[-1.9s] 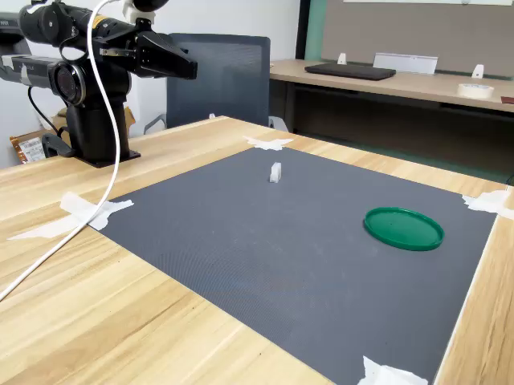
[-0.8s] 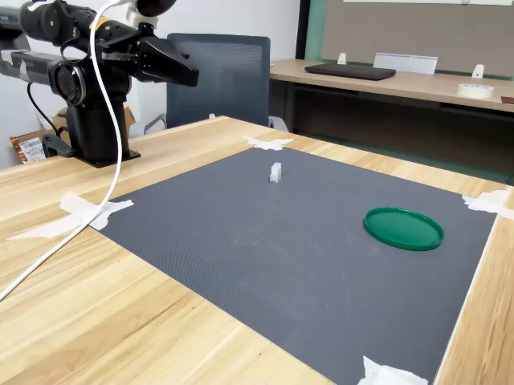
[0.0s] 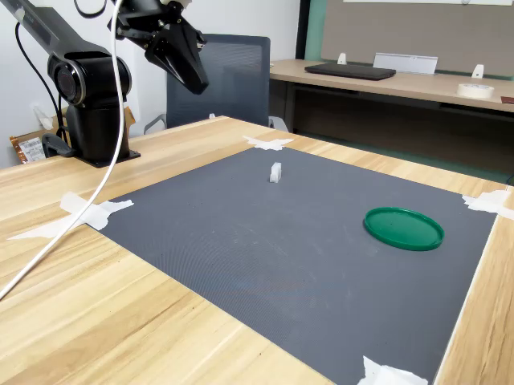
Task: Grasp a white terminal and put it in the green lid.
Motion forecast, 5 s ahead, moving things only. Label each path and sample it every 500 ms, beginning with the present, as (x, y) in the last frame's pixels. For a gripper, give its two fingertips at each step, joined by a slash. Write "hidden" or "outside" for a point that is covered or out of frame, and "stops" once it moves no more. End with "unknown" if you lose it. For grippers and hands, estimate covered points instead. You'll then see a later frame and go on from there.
gripper: (201, 90)/(201, 90) (216, 88)/(216, 88) (230, 89)/(231, 92) (231, 96)/(241, 102) (252, 108)/(279, 115) (264, 130)/(296, 140) (258, 155)/(291, 168) (254, 161)/(293, 171) (258, 163)/(295, 173) (257, 172)/(295, 181) (275, 176)/(282, 177)

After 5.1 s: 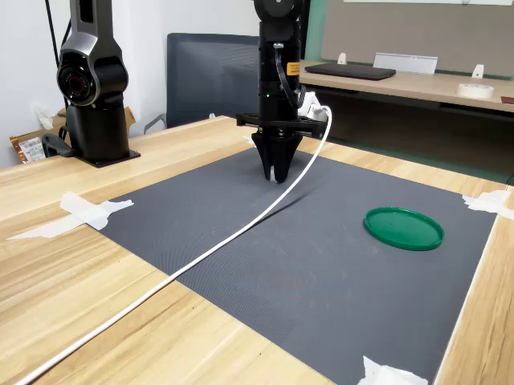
white terminal block: (275, 172) (294, 163) (357, 134) (384, 158) hidden hidden hidden (386, 212) stops
gripper: (276, 176)/(281, 177) (294, 166)/(299, 168) (352, 134)/(357, 135) (390, 173)/(394, 175) (389, 197)/(393, 201) (381, 212)/(386, 218) (378, 199)/(398, 222) (409, 122)/(432, 130) (359, 35)/(362, 31) outside (215, 38)/(215, 38)

